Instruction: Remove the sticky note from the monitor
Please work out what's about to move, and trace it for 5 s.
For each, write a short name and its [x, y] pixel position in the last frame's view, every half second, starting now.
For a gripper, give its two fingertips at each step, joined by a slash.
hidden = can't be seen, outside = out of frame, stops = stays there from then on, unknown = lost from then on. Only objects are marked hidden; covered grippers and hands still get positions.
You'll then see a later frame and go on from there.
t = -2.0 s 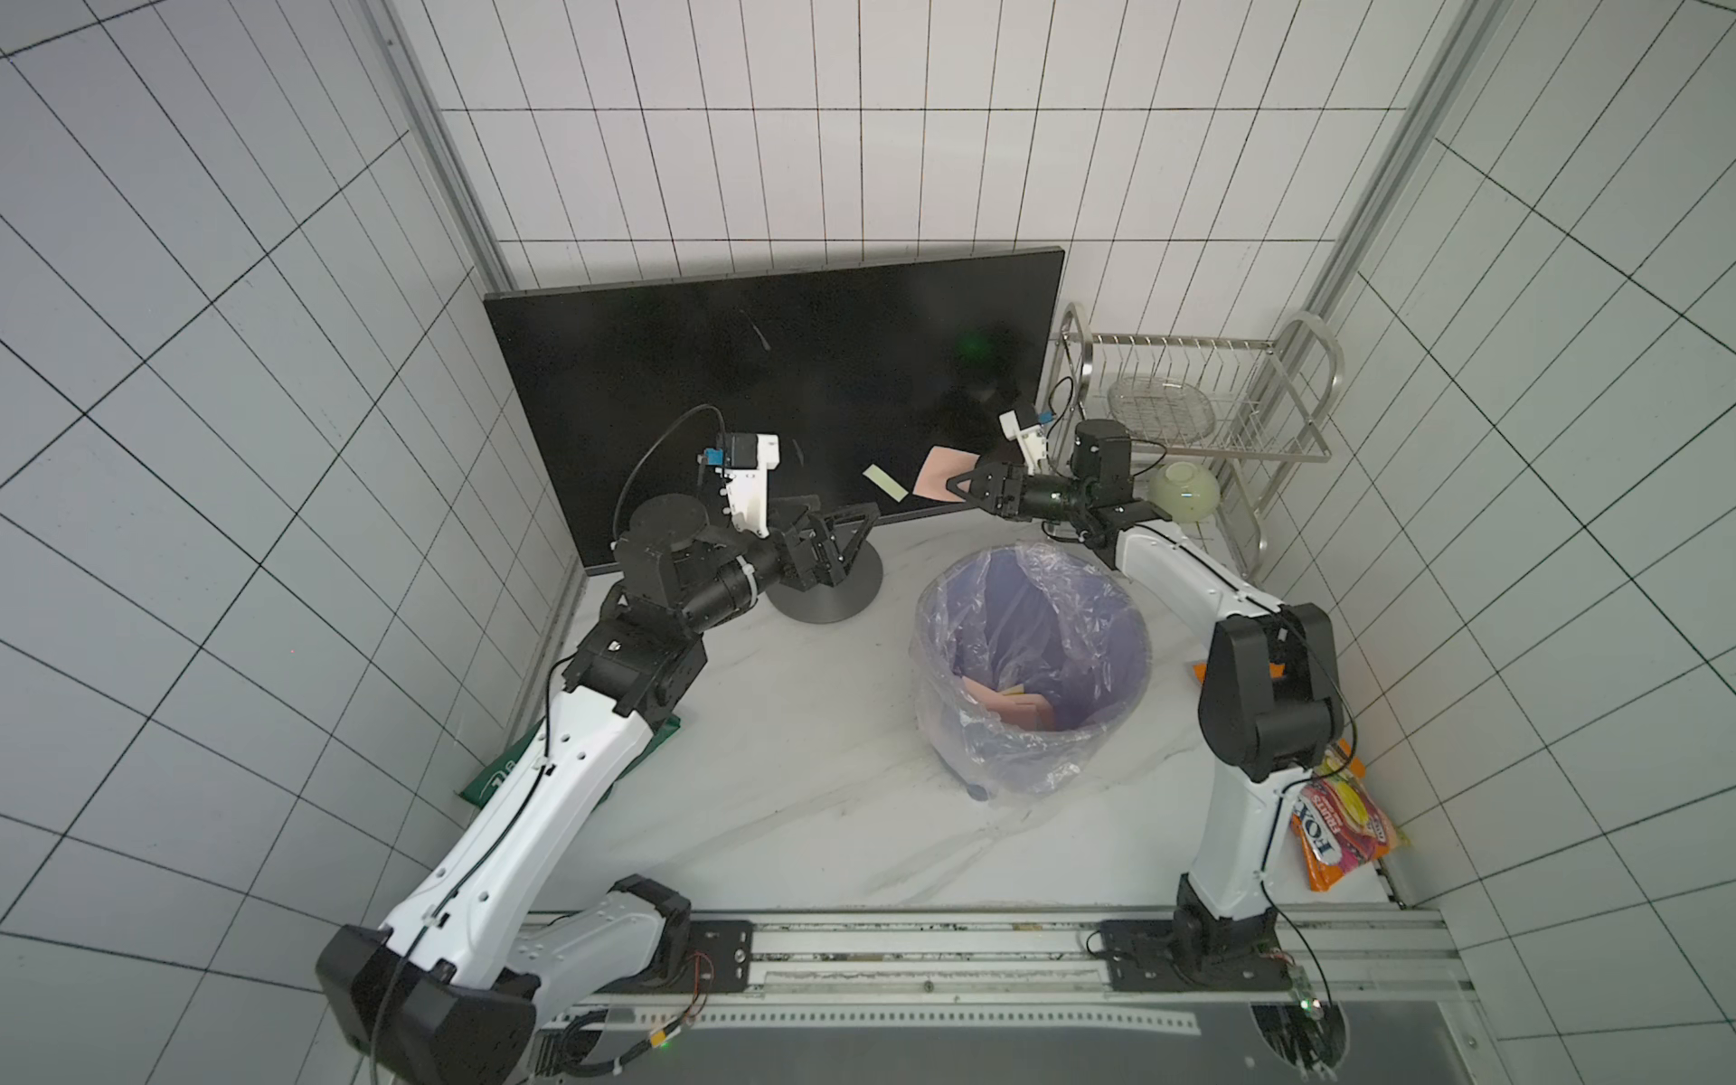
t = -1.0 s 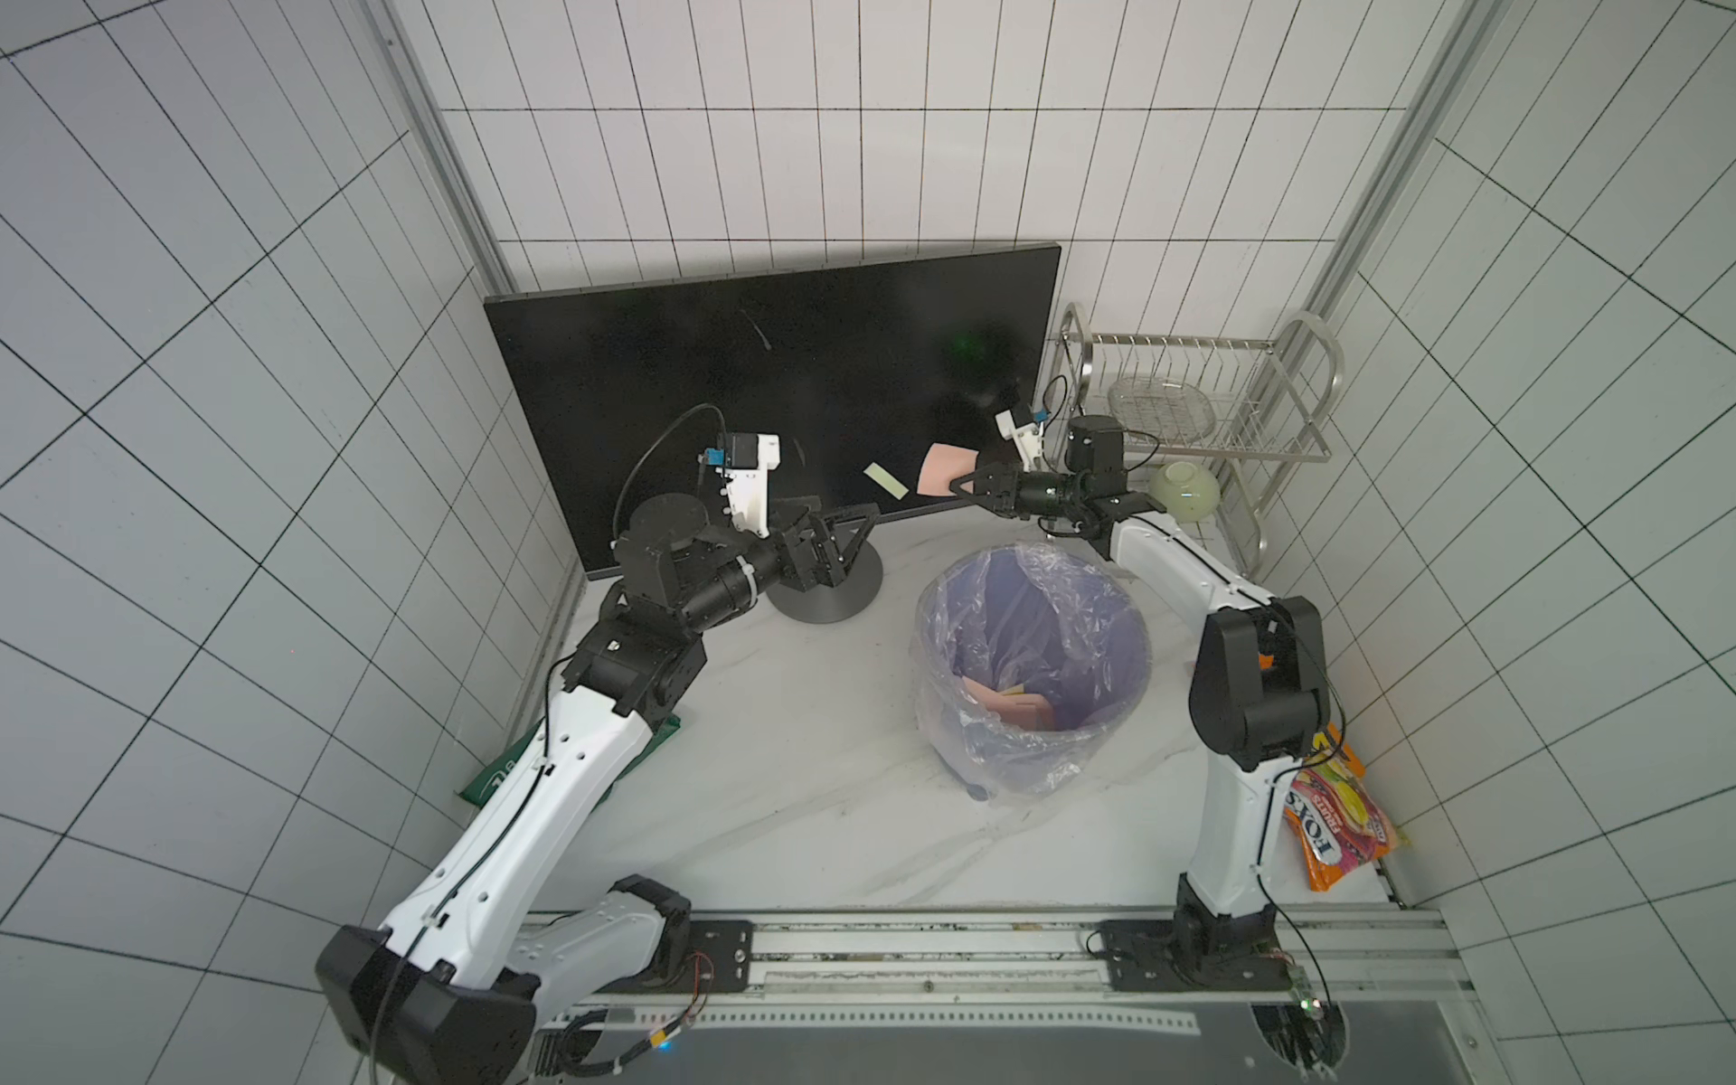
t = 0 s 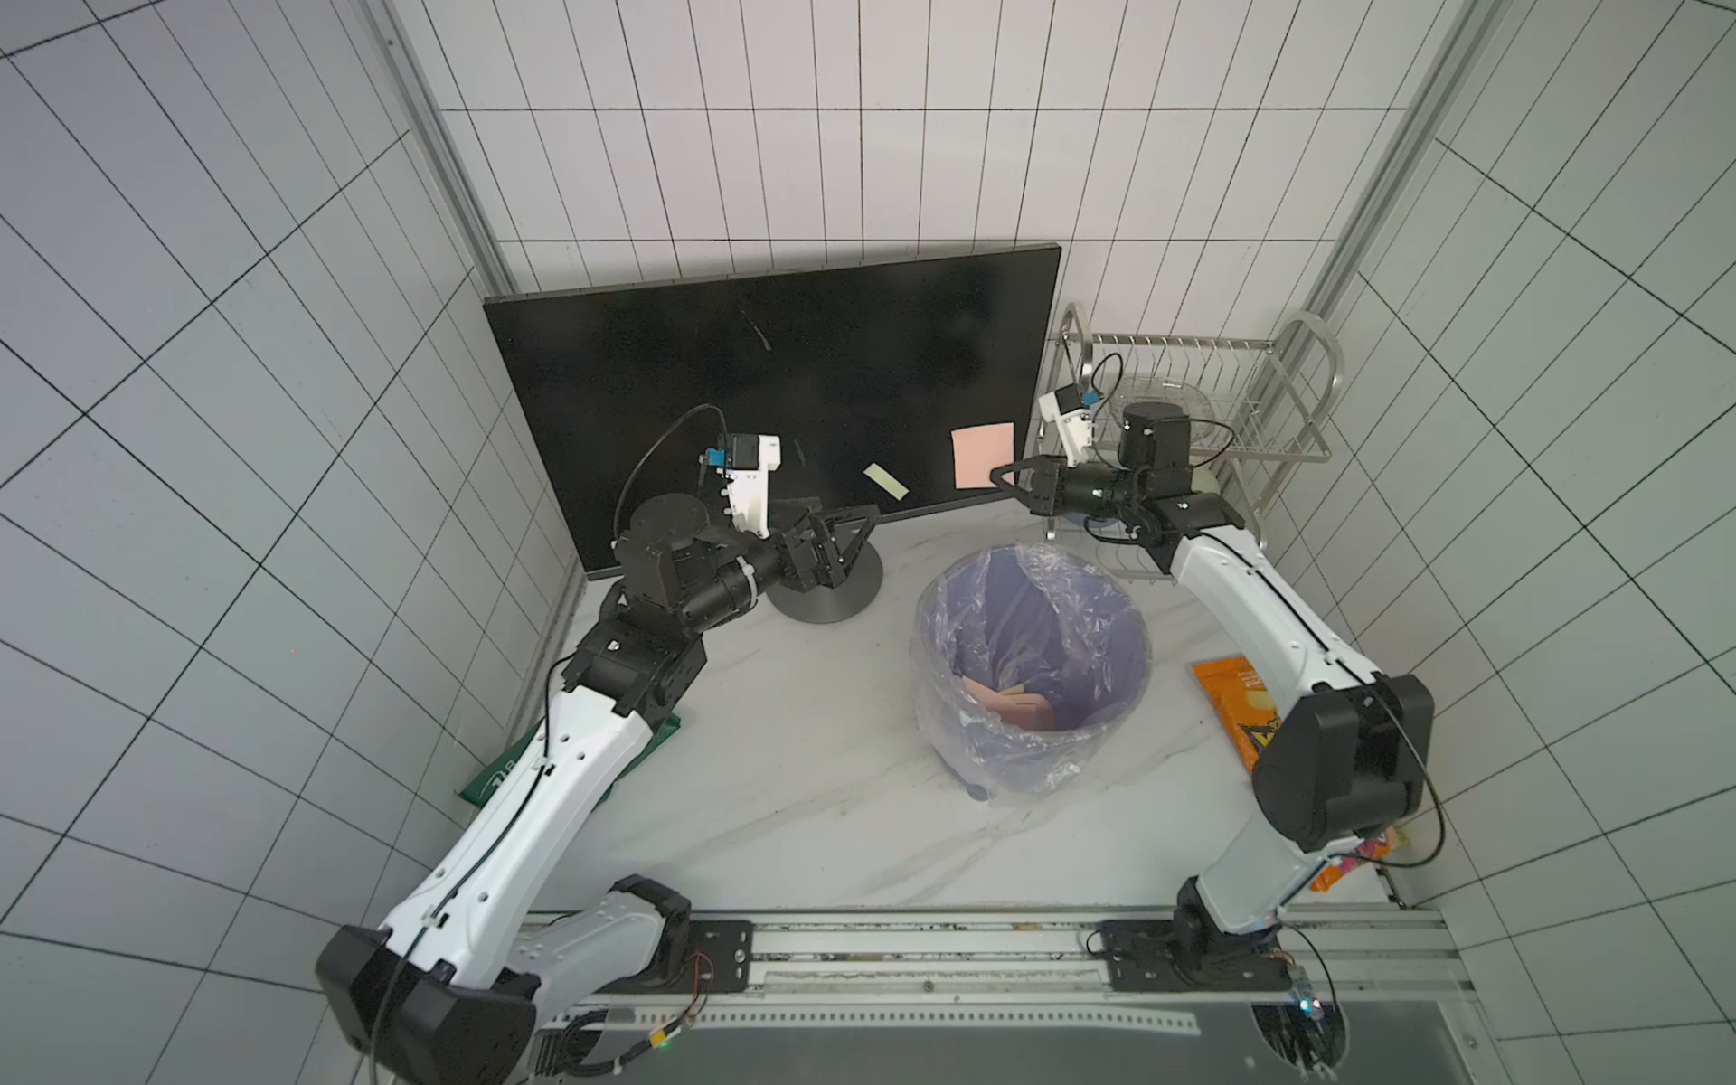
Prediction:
pink sticky note: [982, 456] [1044, 542] [1032, 619] [1019, 695] stops
robot's right gripper: [993, 474]/[994, 474] [1056, 567]/[1058, 565] [1033, 617]/[1056, 600] [963, 510]/[991, 498] [910, 489]/[937, 481] [892, 497]/[919, 489] [887, 493]/[913, 486] [881, 499]/[904, 492] [887, 513]/[912, 508] [888, 497]/[915, 496] [879, 486]/[905, 485]

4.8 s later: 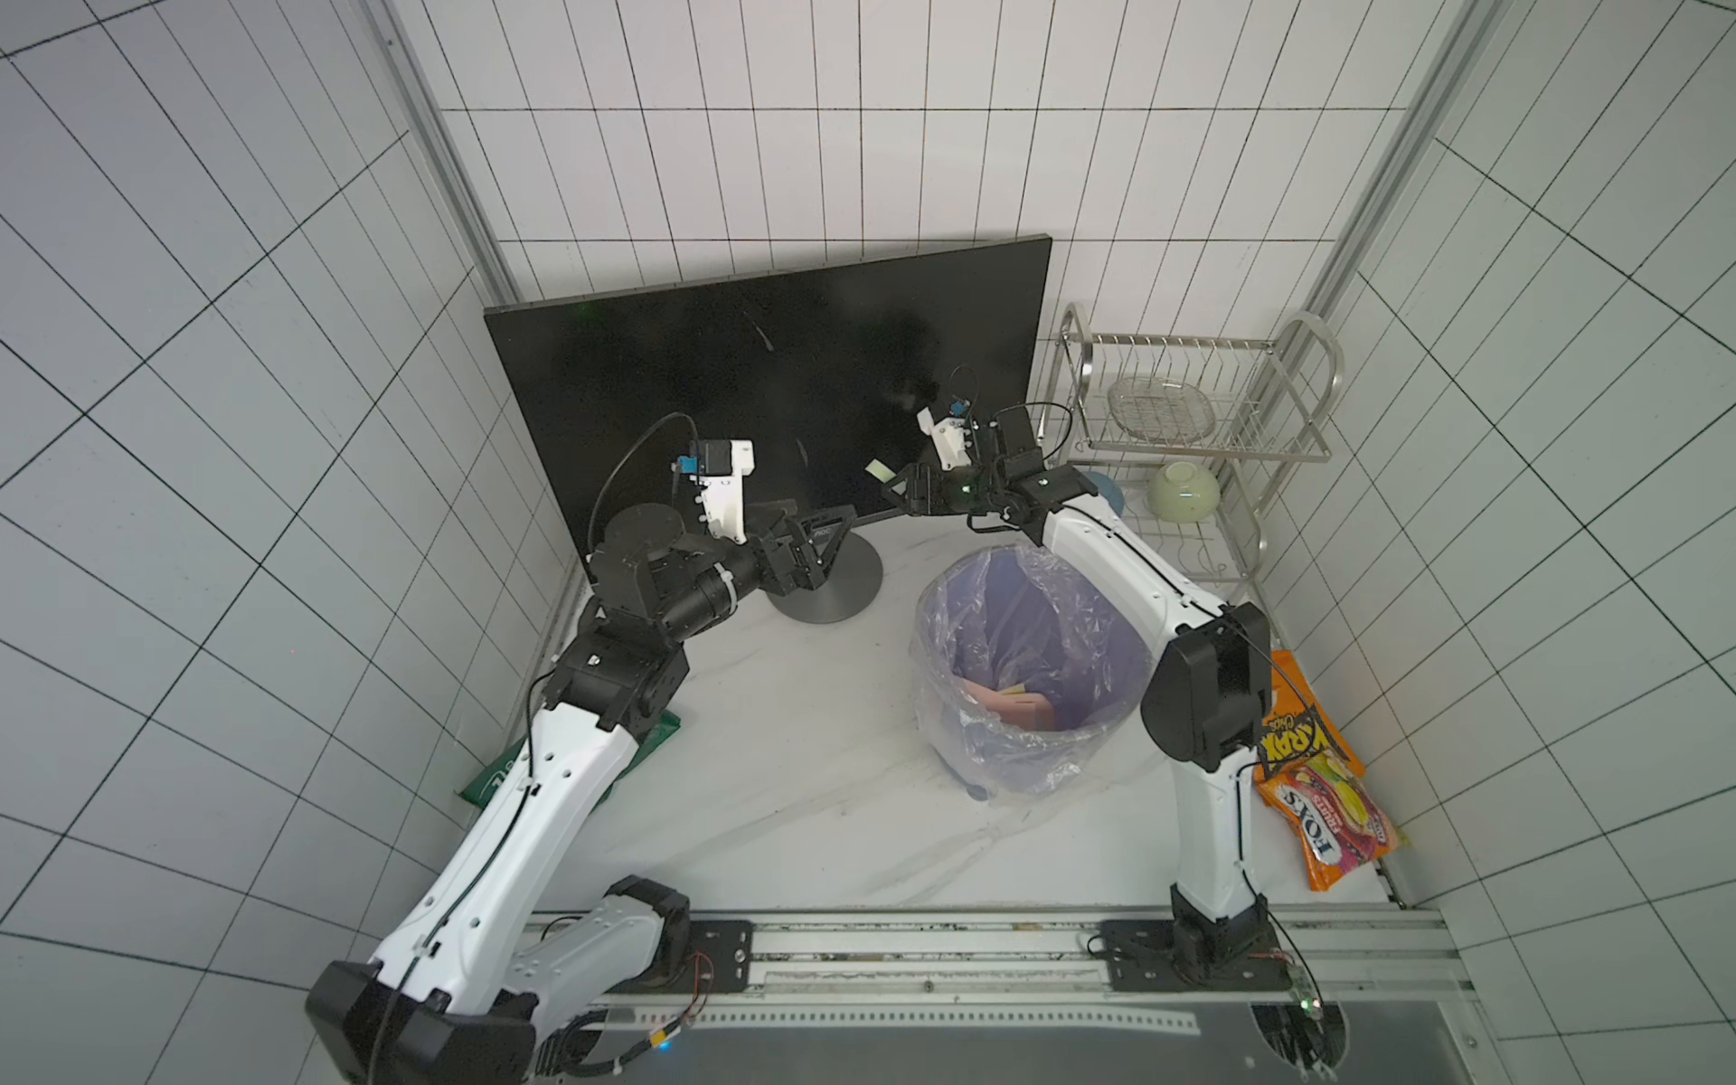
pale green sticky note: [884, 475] [884, 475] [884, 475] [884, 475] [884, 475] [884, 475] [884, 481] [886, 486] [900, 484] [969, 541] [1009, 652]
robot's right gripper: [882, 489]/[909, 489] [877, 491]/[902, 491] [877, 493]/[899, 492] [879, 490]/[900, 489] [883, 487]/[901, 486] [888, 486]/[899, 486] [893, 486]/[898, 486] [896, 500]/[899, 500] [906, 492]/[908, 492] [982, 547]/[985, 546] [1044, 640]/[1064, 628]

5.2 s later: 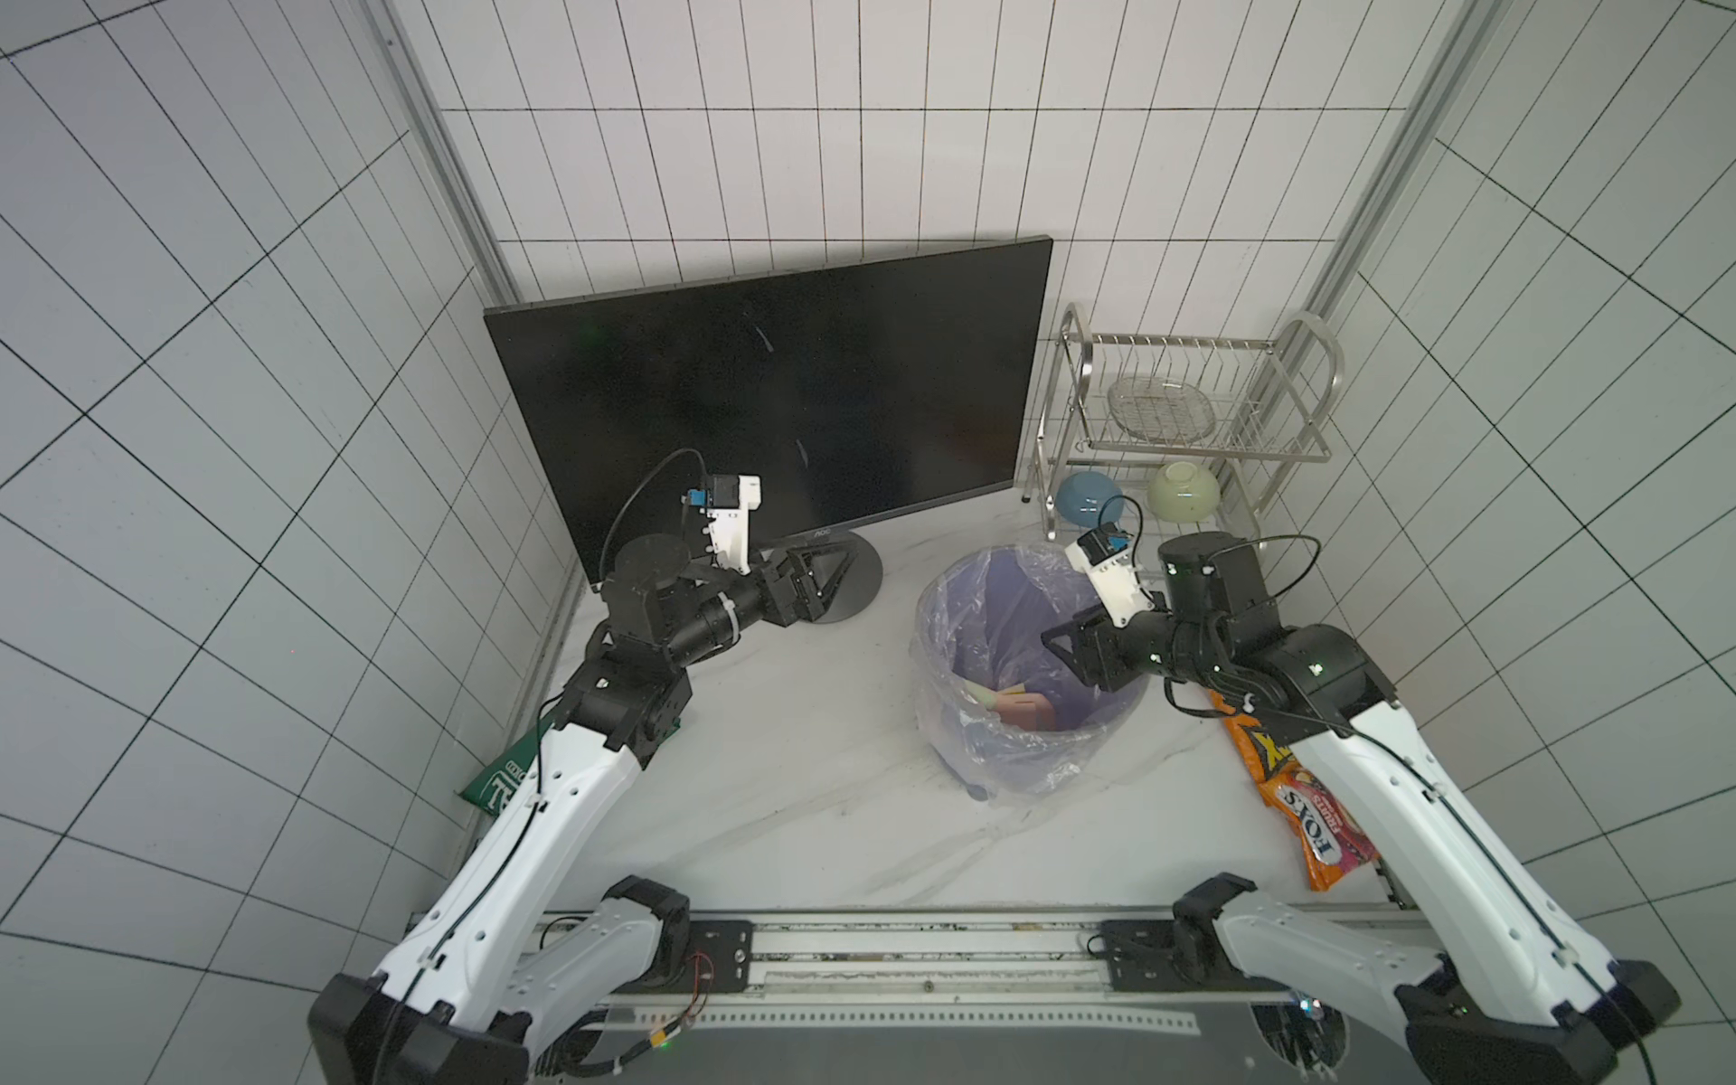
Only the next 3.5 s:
robot's left gripper: [807, 542]/[855, 548] [790, 612]/[841, 615] [704, 665]/[767, 647] [653, 643]/[716, 620] [643, 636]/[708, 614] stops
robot's right gripper: [1043, 639]/[1075, 622] [1115, 599]/[1179, 596] [1168, 623]/[1232, 649] [1143, 623]/[1207, 644] [1145, 614]/[1212, 628] [1145, 611]/[1213, 624] [1140, 615]/[1208, 627] [1137, 624]/[1203, 636]

